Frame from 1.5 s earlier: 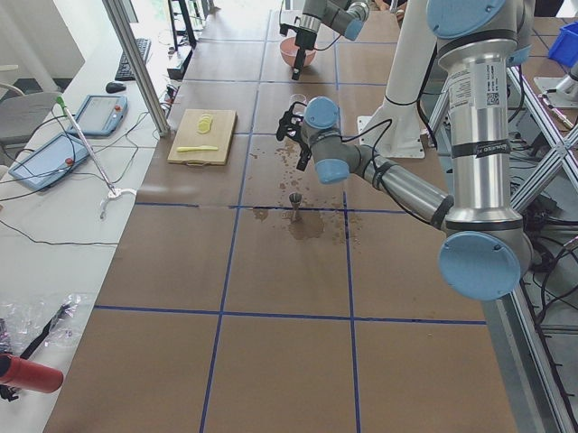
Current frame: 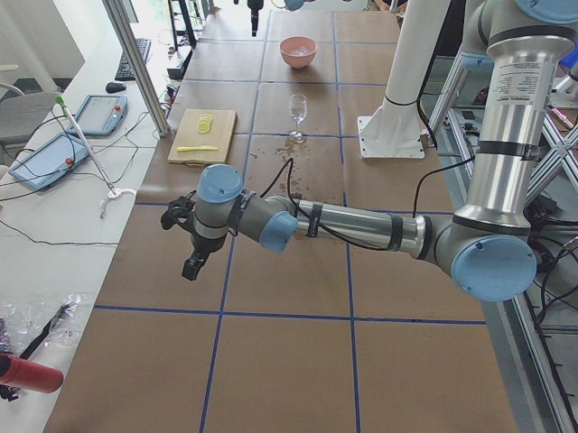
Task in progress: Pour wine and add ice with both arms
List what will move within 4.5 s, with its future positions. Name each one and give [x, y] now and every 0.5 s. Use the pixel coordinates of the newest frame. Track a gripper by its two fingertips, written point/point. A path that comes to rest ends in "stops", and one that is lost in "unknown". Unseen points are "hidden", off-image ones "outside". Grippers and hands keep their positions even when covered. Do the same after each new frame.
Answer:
robot's left gripper: [193, 276]/[212, 251] [214, 300]/[228, 271] [233, 306]/[243, 276] [240, 310]/[250, 279] [245, 314]/[253, 282] [245, 313]/[254, 282] [245, 313]/[253, 282] [240, 306]/[246, 274] [236, 308]/[242, 275] [234, 311]/[240, 278]
robot's right gripper: [255, 38]/[255, 28] [255, 19]/[254, 11] [269, 11]/[268, 5] [280, 9]/[280, 3] stops

